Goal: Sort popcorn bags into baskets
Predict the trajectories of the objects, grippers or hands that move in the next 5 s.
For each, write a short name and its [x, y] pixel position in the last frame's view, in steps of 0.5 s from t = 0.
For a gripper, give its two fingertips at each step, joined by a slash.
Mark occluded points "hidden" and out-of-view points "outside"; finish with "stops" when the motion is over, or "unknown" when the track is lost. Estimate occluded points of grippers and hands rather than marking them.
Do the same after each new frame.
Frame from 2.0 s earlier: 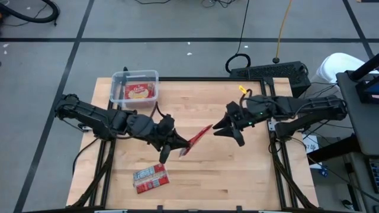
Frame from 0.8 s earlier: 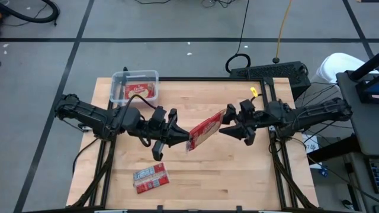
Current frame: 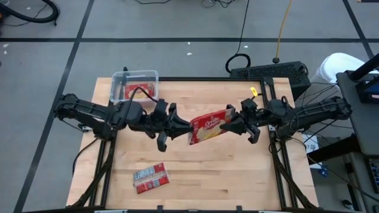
red popcorn bag: [210, 126] [212, 122] [208, 120] [207, 119] [207, 118] [207, 120] [207, 120] [200, 117] [176, 102] [154, 88] [141, 84]
robot's left gripper: [197, 126]/[196, 128] [181, 112]/[181, 118] [179, 100]/[180, 106] [187, 105]/[189, 112] [195, 110]/[198, 118] [197, 115]/[198, 118] [197, 117]/[197, 118] [190, 115]/[190, 116] [169, 101]/[169, 102] [147, 83]/[147, 84] [134, 83]/[135, 84]
robot's right gripper: [219, 126]/[219, 126] [222, 121]/[221, 121] [218, 120]/[218, 120] [217, 116]/[217, 116] [216, 118]/[216, 118] [217, 120]/[217, 120] [217, 120]/[217, 120] [217, 118]/[217, 114] [217, 114]/[218, 110] stops

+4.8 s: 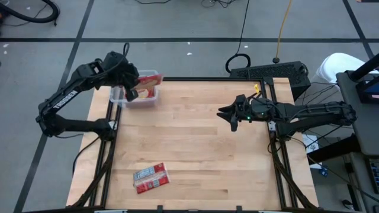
red popcorn bag: [144, 82] [138, 86] [138, 88] [139, 89] stops
robot's left gripper: [139, 80]/[140, 81] [131, 84]/[132, 85] [129, 85]/[130, 87] [132, 87]/[133, 89] [127, 88]/[129, 90] [126, 86]/[128, 91] [132, 91]/[135, 94] [143, 117]/[145, 118] [141, 147]/[142, 149] [137, 172]/[138, 178] [135, 174]/[136, 184]
robot's right gripper: [217, 114]/[219, 110] [217, 114]/[219, 111] [217, 115]/[219, 111] [217, 115]/[219, 111] [217, 113]/[219, 109] [217, 111]/[219, 108] [217, 111]/[219, 108] [217, 111]/[219, 108] [217, 120]/[218, 117] [218, 131]/[219, 127] [220, 137]/[220, 133]

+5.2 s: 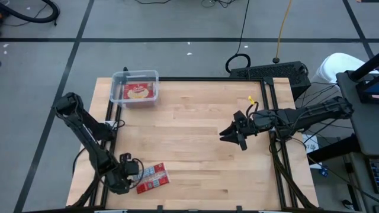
red popcorn bag: [151, 178] [152, 179] [160, 182] [161, 182] [163, 183] [173, 186] [180, 186] [182, 185] [183, 185] [183, 187] [183, 183]
robot's left gripper: [134, 173]/[133, 182] [136, 175]/[135, 184] [144, 177]/[144, 177] [146, 176]/[144, 182] [147, 176]/[142, 187] [155, 184]/[155, 185] [170, 171]/[170, 171] [171, 174]/[171, 176] [167, 169]/[167, 182] [173, 171]/[173, 179] [178, 167]/[178, 167]
robot's right gripper: [220, 139]/[220, 135] [220, 138]/[219, 134] [219, 136]/[219, 132] [219, 135]/[219, 131] [219, 135]/[219, 131] [219, 135]/[219, 131] [216, 134]/[217, 131] [215, 150]/[216, 146] [215, 155]/[215, 150] stops

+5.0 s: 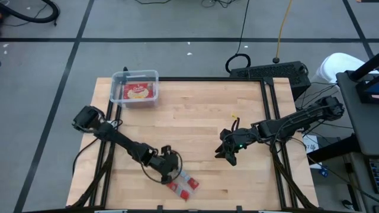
red popcorn bag: [182, 184] [189, 169] [192, 163] [193, 161] [197, 146] [203, 124] [206, 107] [206, 98] [200, 98] [199, 97] [194, 87]
robot's left gripper: [177, 169]/[177, 169] [184, 155]/[184, 155] [185, 151]/[185, 151] [186, 150]/[186, 150] [178, 137]/[179, 140] [175, 121]/[178, 121] [179, 105]/[180, 102] [180, 101]/[181, 93] [188, 101]/[188, 95] [190, 97]/[190, 97] [187, 86]/[187, 86]
robot's right gripper: [215, 156]/[215, 151] [211, 150]/[213, 146] [200, 161]/[202, 156] [201, 162]/[202, 160] [202, 152]/[202, 152] [215, 127]/[215, 127] [218, 107]/[218, 106] [218, 97]/[218, 96] [213, 97]/[213, 97] [209, 102]/[209, 101] [211, 102]/[211, 96]

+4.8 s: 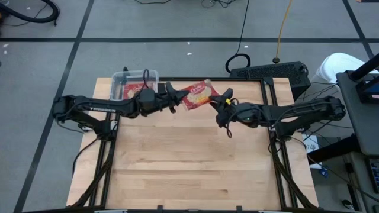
red popcorn bag: [198, 95] [186, 73] [168, 67] [159, 72] [152, 78] [145, 83] [138, 89] stops
robot's left gripper: [190, 93]/[190, 92] [176, 72]/[176, 72] [157, 64]/[157, 64] [150, 68]/[150, 68] [142, 72]/[143, 72] [129, 77]/[130, 77] [132, 84]/[133, 84] [132, 84]/[134, 84] [130, 84]/[135, 86] [125, 76]/[132, 79] [134, 83]/[137, 85]
robot's right gripper: [210, 103]/[210, 98] [214, 100]/[217, 91] [215, 97]/[219, 90] [216, 94]/[219, 91] [216, 97]/[219, 94] [216, 101]/[219, 98] stops

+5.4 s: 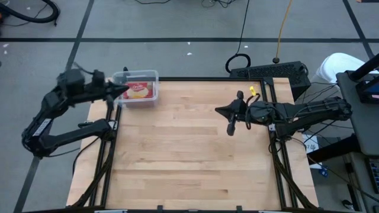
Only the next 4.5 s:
robot's left gripper: [131, 86]/[131, 87] [129, 99]/[129, 100] [149, 107]/[149, 107] [155, 114]/[155, 114] [155, 118]/[155, 118] [155, 121]/[155, 121] [155, 121]/[155, 121] [155, 122]/[155, 122] [155, 123]/[155, 123] [151, 121]/[151, 121]
robot's right gripper: [215, 109]/[215, 109] [218, 112]/[218, 112] [222, 116]/[222, 116] [228, 123]/[228, 123] [231, 124]/[231, 124] [233, 123]/[233, 123] [237, 124]/[237, 124] [237, 132]/[237, 132] stops

